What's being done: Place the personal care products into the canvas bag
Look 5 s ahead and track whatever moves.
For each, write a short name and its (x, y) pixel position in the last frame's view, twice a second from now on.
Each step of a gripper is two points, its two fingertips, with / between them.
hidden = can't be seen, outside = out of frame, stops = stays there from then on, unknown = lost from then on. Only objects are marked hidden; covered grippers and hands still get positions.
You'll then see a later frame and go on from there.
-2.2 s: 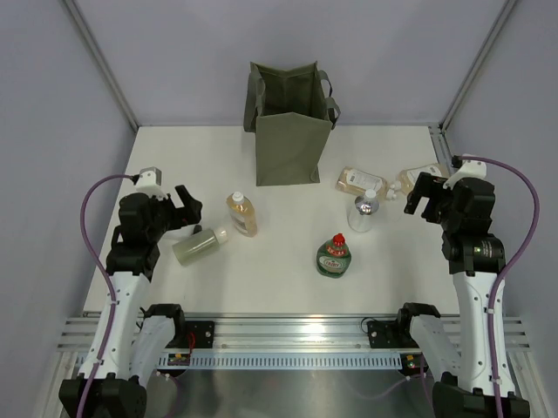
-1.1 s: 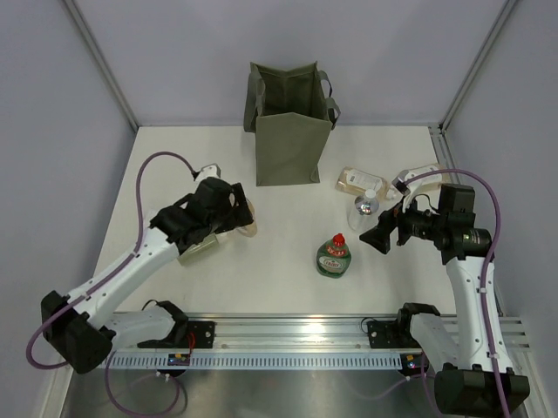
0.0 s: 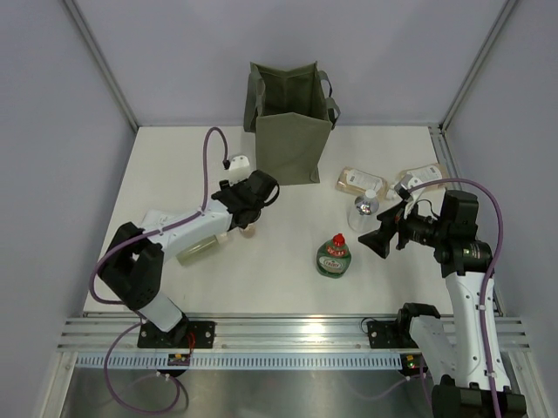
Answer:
amber bottle with white cap: (242, 214) (270, 133) hidden hidden hidden hidden hidden hidden hidden hidden hidden
green soap bottle with red cap: (334, 257) (334, 257) (334, 257) (334, 257) (334, 257) (334, 257) (334, 258) (324, 221) (296, 109) (308, 93) hidden
robot's left gripper: (234, 201)/(249, 196) (256, 115)/(273, 110) (275, 77)/(289, 69) (291, 103)/(312, 96) (290, 95)/(315, 88) (224, 96)/(255, 97) (193, 208)/(222, 207) (192, 220)/(220, 217) (192, 232)/(220, 227) (192, 234)/(220, 228) (193, 240)/(222, 234)
robot's right gripper: (359, 237)/(377, 217) (359, 238)/(377, 217) (359, 239)/(377, 218) (358, 237)/(375, 217) (361, 238)/(374, 214) (349, 278)/(348, 247) (332, 264)/(331, 245) (326, 242)/(329, 229) (292, 105)/(303, 98) (308, 78)/(319, 75) (293, 125)/(303, 120)

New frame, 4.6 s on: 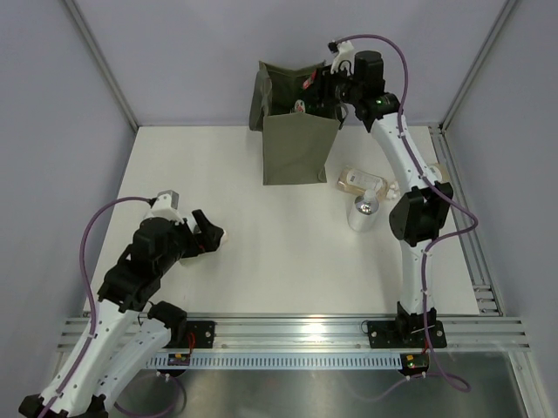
pale green cylindrical bottle: (199, 246) (199, 246) (199, 246) (199, 246) (200, 248) (208, 243) (237, 187) (280, 75) hidden hidden hidden
robot's left gripper: (193, 235)/(221, 229) (191, 246)/(220, 238) (184, 241)/(216, 235) (188, 225)/(218, 236) (196, 239)/(217, 257) (202, 243)/(219, 255) (231, 172)/(251, 173) (270, 60)/(286, 51) (265, 94)/(287, 93) (266, 90)/(296, 93) (220, 89)/(254, 92)
robot's right gripper: (300, 97)/(310, 93) (295, 130)/(305, 124) (294, 112)/(312, 96) (340, 142)/(357, 119) (341, 210)/(354, 191) (343, 215)/(355, 196) (350, 216)/(364, 201) (352, 217)/(367, 201) (353, 218)/(369, 201) (367, 204)/(389, 193) (359, 221)/(386, 211)

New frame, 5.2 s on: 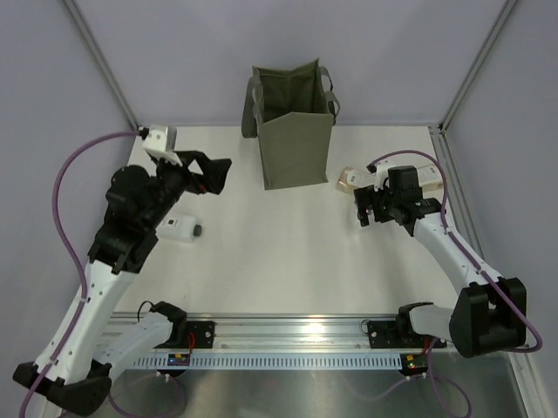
silver bottle: (364, 212) (363, 213) (356, 206) (335, 136) (306, 84) hidden hidden hidden hidden hidden hidden
white bottle with black cap: (171, 226) (171, 226) (171, 226) (171, 226) (171, 226) (171, 226) (171, 226) (171, 225) (173, 221) (188, 209) (253, 129)
robot's left gripper: (198, 153)/(230, 159) (193, 217)/(220, 218) (196, 225)/(221, 222) (193, 227)/(218, 222) (190, 229)/(215, 218) (184, 243)/(206, 222) (178, 251)/(197, 225) (168, 245)/(180, 217) (169, 233)/(183, 209) (179, 225)/(192, 207) (252, 125)/(267, 115)
robot's right gripper: (359, 216)/(386, 208) (348, 208)/(372, 202) (346, 213)/(367, 207) (325, 107)/(344, 105) (292, 89)/(310, 86) (276, 125)/(291, 112) (274, 128)/(292, 112) (320, 136)/(336, 115) (332, 225)/(342, 206) (342, 219)/(352, 200) (356, 209)/(371, 192)

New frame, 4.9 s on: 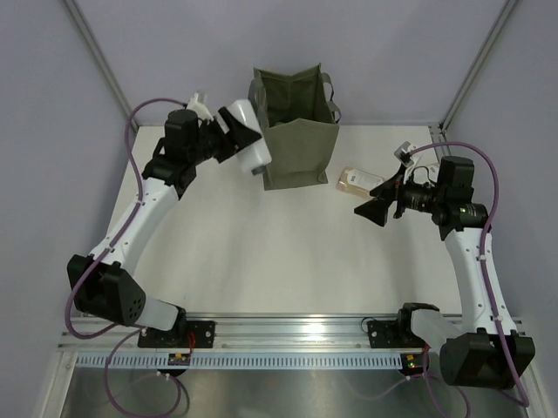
white bottle with black cap: (248, 137) (296, 69) (297, 115) (308, 134) (309, 135) (309, 135) (309, 135) (309, 135) (309, 135) hidden hidden
flat clear amber bottle: (364, 184) (364, 184) (364, 184) (364, 184) (364, 184) (364, 184) (368, 192) (380, 130) (306, 71) (286, 107) (284, 122)
robot's left gripper: (242, 144)/(258, 133) (290, 74)/(306, 65) (285, 122)/(304, 115) (263, 76)/(291, 75) (211, 183)/(239, 189) (206, 215)/(231, 217) (207, 218)/(231, 218) (208, 219)/(231, 218) (212, 215)/(236, 213) stops
robot's right gripper: (355, 209)/(369, 193) (360, 208)/(376, 193) (363, 206)/(381, 194) (373, 192)/(389, 174) (357, 188)/(369, 170) (359, 196)/(370, 179) (359, 198)/(373, 191) (370, 139)/(389, 140) (287, 71)/(311, 59) (273, 123)/(292, 112) (280, 123)/(300, 111)

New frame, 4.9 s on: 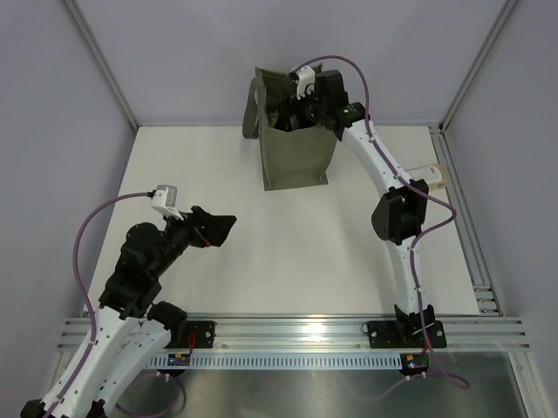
flat clear amber bottle: (421, 179) (421, 179) (421, 179) (421, 179) (421, 179) (420, 178) (414, 180) (407, 149) (337, 106) (292, 102) (289, 111)
robot's right gripper: (277, 128)/(297, 116) (384, 88)/(412, 88) (413, 154)/(433, 173) (410, 166)/(428, 186) (411, 169)/(428, 189) (410, 173)/(426, 191) (403, 175)/(416, 189) (402, 156)/(418, 168) (326, 85)/(346, 79) (302, 67)/(302, 67) (303, 96)/(326, 86)

